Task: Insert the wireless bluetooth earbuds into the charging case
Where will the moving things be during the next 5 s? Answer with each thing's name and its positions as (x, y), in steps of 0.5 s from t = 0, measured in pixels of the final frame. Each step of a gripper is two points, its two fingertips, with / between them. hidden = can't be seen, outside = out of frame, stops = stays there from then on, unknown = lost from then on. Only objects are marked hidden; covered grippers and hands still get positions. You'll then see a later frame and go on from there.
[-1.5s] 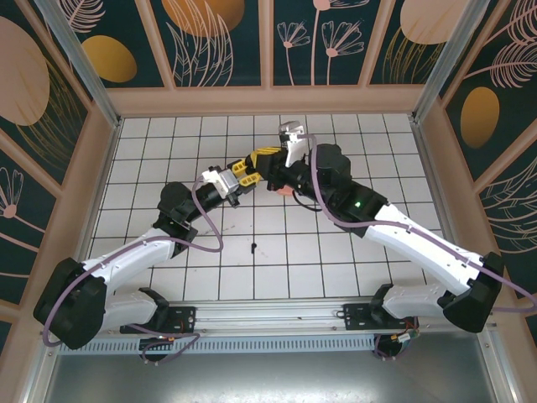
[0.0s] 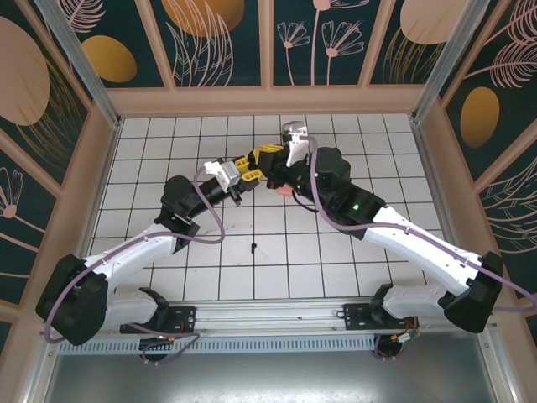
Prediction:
black round charging case: (256, 157) (255, 157) (255, 156) (254, 156) (254, 156) (249, 155) (233, 151) (216, 151) stops
black earbud: hidden hidden hidden hidden hidden (253, 156) (238, 152) (222, 151) stops
robot's left gripper: (260, 161)/(263, 167) (260, 160)/(263, 166) (260, 161)/(263, 167) (258, 160)/(261, 166) (258, 158)/(262, 164) (253, 157)/(257, 162) (234, 152)/(239, 156) (218, 153)/(224, 157) stops
robot's right gripper: (258, 150)/(260, 150) (258, 153)/(259, 152) (257, 155)/(259, 155) (249, 159)/(256, 156) (251, 149)/(275, 144) (293, 168)/(313, 171) (261, 235)/(279, 237) (249, 244)/(261, 245) stops

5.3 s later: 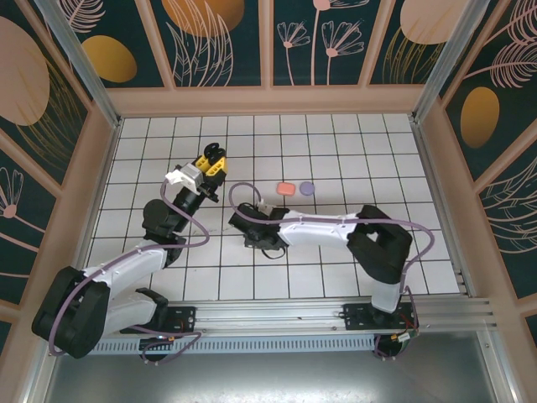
black round charging case: (215, 153) (223, 156) (238, 161) (248, 164) (250, 164) stops
black earbud: (220, 154) (228, 157) (243, 162) hidden hidden hidden hidden hidden hidden (258, 165) (258, 165)
robot's left gripper: (217, 154)/(223, 158) (223, 155)/(228, 160) (242, 163)/(245, 169) (255, 168)/(257, 174) stops
robot's right gripper: (257, 237)/(261, 238) (276, 188)/(280, 189) (276, 148)/(281, 148) (261, 150)/(266, 149) (256, 151)/(261, 150) (255, 156)/(260, 155) (256, 161)/(261, 160) (252, 161)/(258, 159) (256, 156)/(278, 153) (264, 143)/(281, 142) (269, 153)/(276, 153)

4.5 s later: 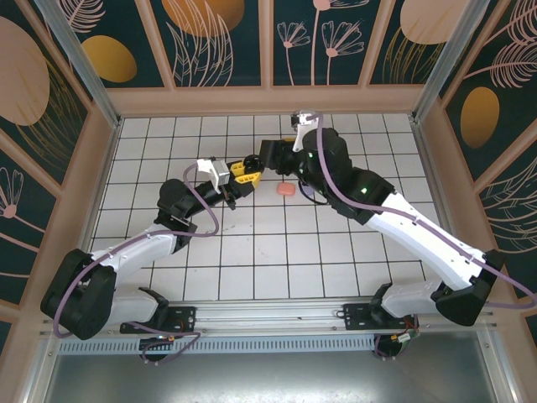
black round charging case: (253, 164) (253, 164) (253, 164) (253, 164) (253, 164) (254, 164) (255, 166) (256, 167) (256, 173) (260, 180) (258, 181)
robot's left gripper: (257, 167)/(260, 173) (257, 168)/(260, 173) (257, 168)/(260, 173) (257, 167)/(260, 173) (257, 167)/(260, 173) (257, 168)/(260, 173) (259, 171)/(262, 177) (260, 169)/(263, 175) (256, 172)/(259, 176) (263, 183)/(267, 184) (257, 184)/(261, 183)
robot's right gripper: (264, 143)/(281, 142) (269, 154)/(276, 153) (266, 157)/(271, 156) (262, 163)/(266, 163) (269, 158)/(273, 158) (264, 144)/(268, 144) (249, 148)/(252, 148) (278, 166)/(279, 166) (311, 202)/(314, 203) (312, 209)/(314, 209) (312, 209)/(315, 210)

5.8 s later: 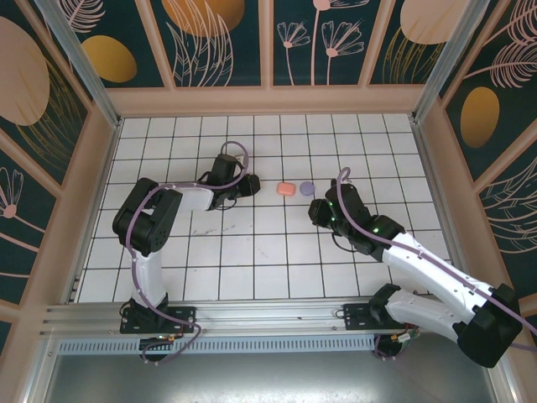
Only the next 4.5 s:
robot's left gripper: (253, 184)/(258, 184) (250, 185)/(258, 183) (230, 169)/(246, 167) (203, 143)/(228, 144) (159, 158)/(194, 163) (145, 182)/(180, 180) (148, 190)/(181, 188) (146, 186)/(178, 185) (152, 181)/(182, 182) (147, 182)/(177, 180)
robot's right gripper: (314, 206)/(319, 207) (312, 206)/(322, 209) (311, 205)/(325, 208) (311, 203)/(332, 208) (334, 179)/(364, 188) (376, 175)/(404, 191) (386, 177)/(414, 194) (376, 183)/(405, 195) (370, 184)/(398, 191) (365, 178)/(393, 183)

